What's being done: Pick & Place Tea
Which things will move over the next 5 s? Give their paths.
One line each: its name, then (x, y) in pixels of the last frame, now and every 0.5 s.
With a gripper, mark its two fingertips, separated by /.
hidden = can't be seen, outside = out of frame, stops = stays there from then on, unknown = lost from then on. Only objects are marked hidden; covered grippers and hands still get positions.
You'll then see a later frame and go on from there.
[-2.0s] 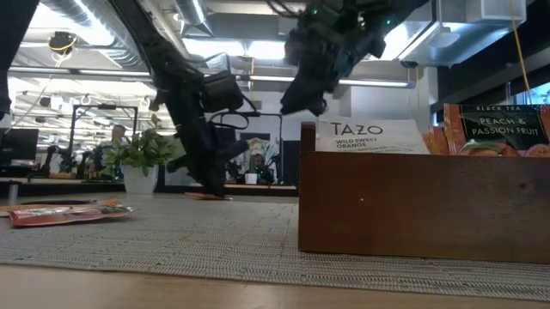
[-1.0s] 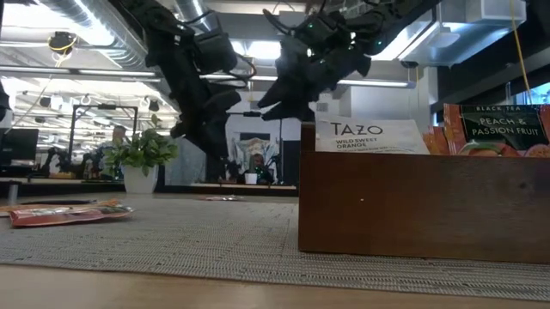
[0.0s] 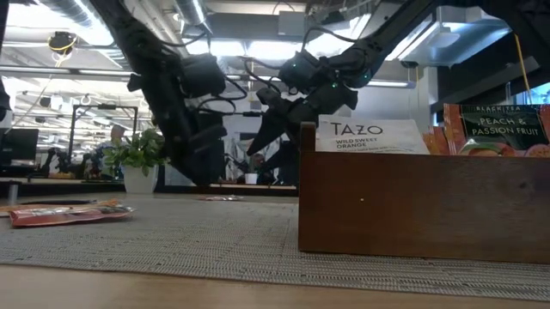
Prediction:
red peach tea packet: (220, 198) (227, 199) (235, 200) (235, 200) (235, 200) (235, 197) (234, 190) (252, 143) (299, 66) (419, 11) (487, 73)
robot's left gripper: (207, 187)/(209, 187) (217, 204)/(217, 204) (226, 201)/(227, 201) (229, 200)/(229, 200) (229, 200)/(229, 200) (229, 196)/(229, 196) (233, 159)/(233, 158) (226, 142)/(226, 142) (233, 141)/(233, 140) (240, 134)/(240, 134) (240, 132)/(240, 131)
robot's right gripper: (248, 149)/(261, 165) (249, 151)/(263, 168) (250, 180)/(264, 193) (245, 189)/(259, 203) (254, 198)/(260, 205) (258, 200)/(258, 200) (256, 186)/(256, 186) (262, 127)/(262, 127) (305, 45)/(305, 45) outside outside

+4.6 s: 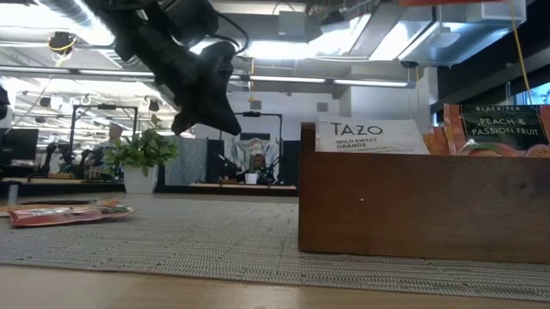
red peach tea packet: (447, 1) (497, 91) (498, 129) (502, 157) (505, 148) (505, 148) (505, 148) (505, 148) (506, 148) (510, 149) (513, 149)
red peach tea packet: (70, 215) (70, 215) (70, 215) (70, 215) (70, 215) (70, 215) (70, 215) (71, 215) (77, 213) (101, 211) (124, 212)
white and orange Tazo tea packet: (53, 209) (53, 209) (53, 209) (53, 209) (53, 209) (53, 209) (53, 209) (53, 209) (55, 209) (66, 208) (77, 208)
dark tea packet: (58, 203) (58, 203) (58, 203) (58, 203) (58, 203) (58, 203) (58, 203) (58, 203) (61, 203) (72, 203) (80, 203)
grey woven placemat: (253, 239) (253, 239) (253, 239) (253, 239) (253, 239) (253, 239) (253, 239) (253, 239) (255, 238) (261, 236) (265, 235)
robot's left gripper: (240, 133)/(240, 132) (240, 132)/(240, 132) (239, 132)/(240, 132) (239, 132)/(240, 132) (239, 132)/(240, 132) (209, 142)/(210, 142) (121, 113)/(121, 113) (47, 179)/(46, 178) (27, 217)/(26, 217) (63, 212)/(62, 212) (92, 218)/(92, 218)
robot's right gripper: outside (506, 23)/(506, 23) (501, 68)/(501, 68) (519, 106)/(519, 106) (526, 60)/(503, 80) (463, 32)/(449, 51) outside/(307, 22) (179, 11)/(193, 51) (142, 132)/(171, 170) (141, 151)/(172, 189) (147, 158)/(178, 193)

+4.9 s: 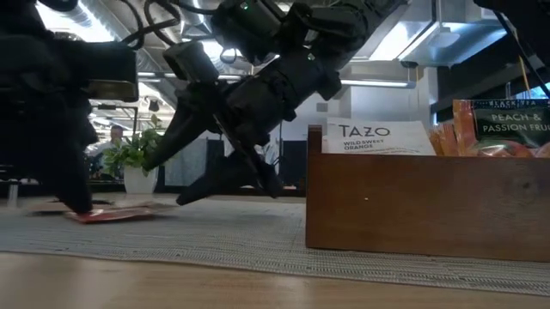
red peach tea packet: (510, 149) (532, 150) (540, 150) (540, 150) (540, 150) (540, 150) (540, 150) hidden hidden hidden hidden
red peach tea packet: (122, 212) (140, 212) (147, 210) (155, 191) hidden hidden (519, 46) (525, 88) (531, 128) (528, 140) (526, 152)
white and orange Tazo tea packet: (76, 208) (86, 209) stops
wooden tea box: (431, 202) (446, 202) (450, 202) (450, 202) (450, 202) (450, 202) (450, 202) (447, 202) stops
grey woven placemat: (264, 235) (272, 236) stops
robot's left gripper: (86, 214)/(86, 214) (98, 232)/(98, 232) (102, 232)/(102, 232) (104, 225)/(104, 225) (166, 84)/(166, 84) (182, 59)/(183, 58) (184, 67)/(185, 66) stops
robot's right gripper: (144, 156)/(175, 190) (159, 171)/(190, 203) (164, 175)/(177, 189) (170, 179)/(171, 180) (238, 76)/(238, 76) outside (547, 2)/(546, 2) outside outside outside (532, 58)/(511, 67)

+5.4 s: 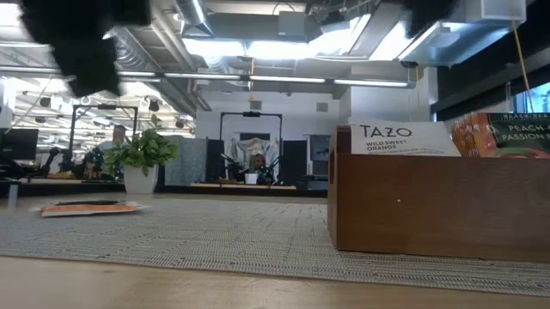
red peach tea packet: (524, 161) (524, 161) (524, 161) (528, 161) (538, 161) (545, 161) stops
white and orange Tazo tea packet: (89, 209) (89, 209) (89, 208) (93, 207) (105, 207) (117, 207) (125, 206) (128, 206) (134, 202) (174, 155) (260, 36)
wooden tea box: (443, 202) (443, 202) (443, 202) (446, 202) (456, 202) (463, 202) (469, 202) stops
grey woven placemat: (275, 237) (275, 237) (275, 237) (277, 237) (284, 237) (289, 237) (293, 237) stops
robot's left gripper: (126, 91)/(126, 90) (24, 145)/(23, 144) (52, 202)/(52, 202) (58, 209)/(58, 209) (69, 209)/(69, 209) (72, 209)/(72, 209) (83, 219)/(83, 219) (82, 220)/(82, 220) (81, 219)/(81, 219) (102, 142)/(102, 141) outside
robot's right gripper: (423, 9)/(419, 26) (242, 21)/(246, 43) (211, 101)/(225, 132) (196, 103)/(212, 137) (166, 138)/(183, 163) (147, 161)/(168, 184) (153, 177)/(174, 198) (148, 179)/(164, 198) (152, 179)/(154, 182) (193, 151)/(193, 152) outside

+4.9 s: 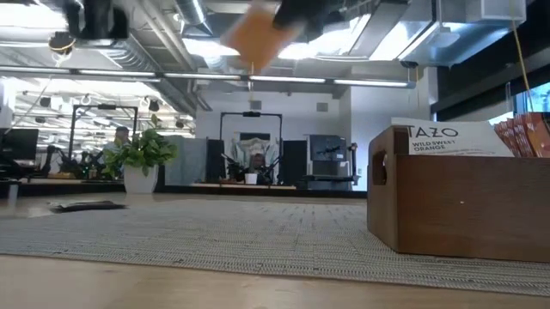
robot's right gripper: (272, 25)/(272, 25) outside outside outside outside outside outside outside outside outside outside

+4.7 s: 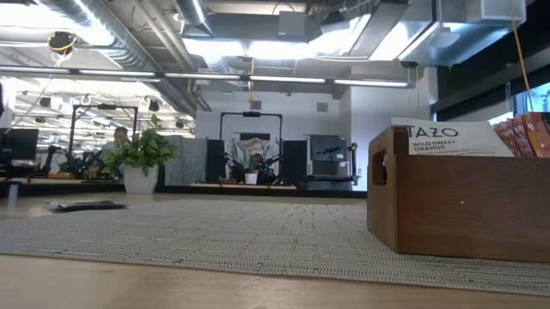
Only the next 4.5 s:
white and orange Tazo tea packet: hidden hidden hidden hidden (459, 121) (463, 131) (468, 147) (473, 154) (468, 166) (466, 171)
robot's left gripper: outside outside outside outside outside outside outside outside (257, 8)/outside (71, 146)/(69, 141)
robot's right gripper: outside outside outside outside (464, 69)/(463, 70) (461, 86)/(460, 87) (467, 124)/(467, 125) (495, 117)/(476, 130) (433, 30)/(420, 48) outside/(292, 13)

